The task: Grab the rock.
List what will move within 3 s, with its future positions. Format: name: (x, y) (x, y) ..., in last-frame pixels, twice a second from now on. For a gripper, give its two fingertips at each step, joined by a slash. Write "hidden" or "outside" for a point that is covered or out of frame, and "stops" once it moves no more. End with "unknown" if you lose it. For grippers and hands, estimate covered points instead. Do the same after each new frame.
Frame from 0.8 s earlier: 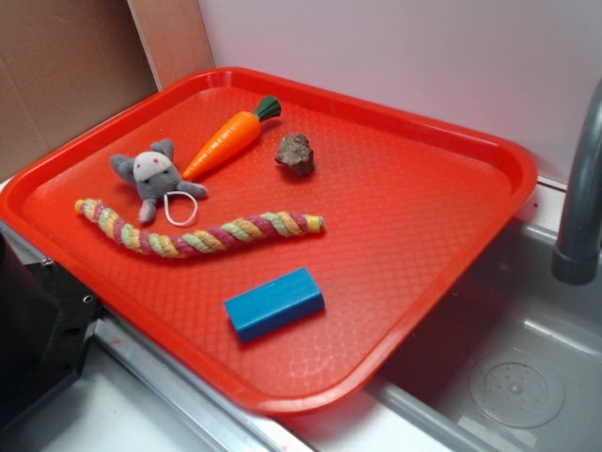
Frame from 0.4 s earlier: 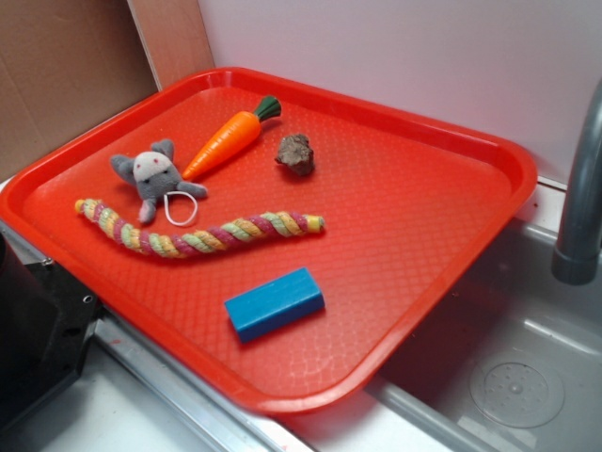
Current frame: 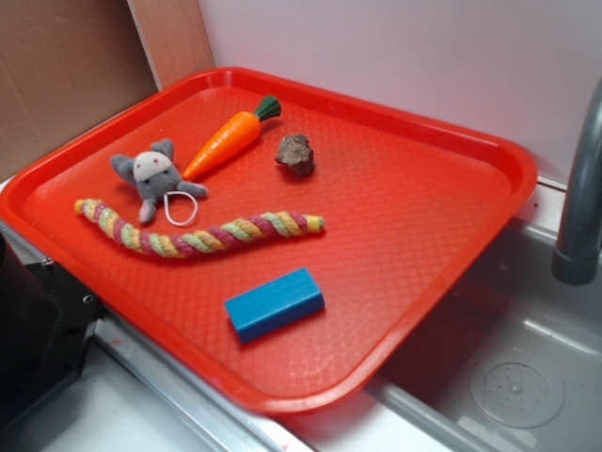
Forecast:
robot's right gripper: outside (94, 8)/outside (188, 78)/(262, 45) (235, 137)/(301, 106) (256, 162)/(319, 134) (280, 170)/(325, 149) (276, 153)/(320, 140)

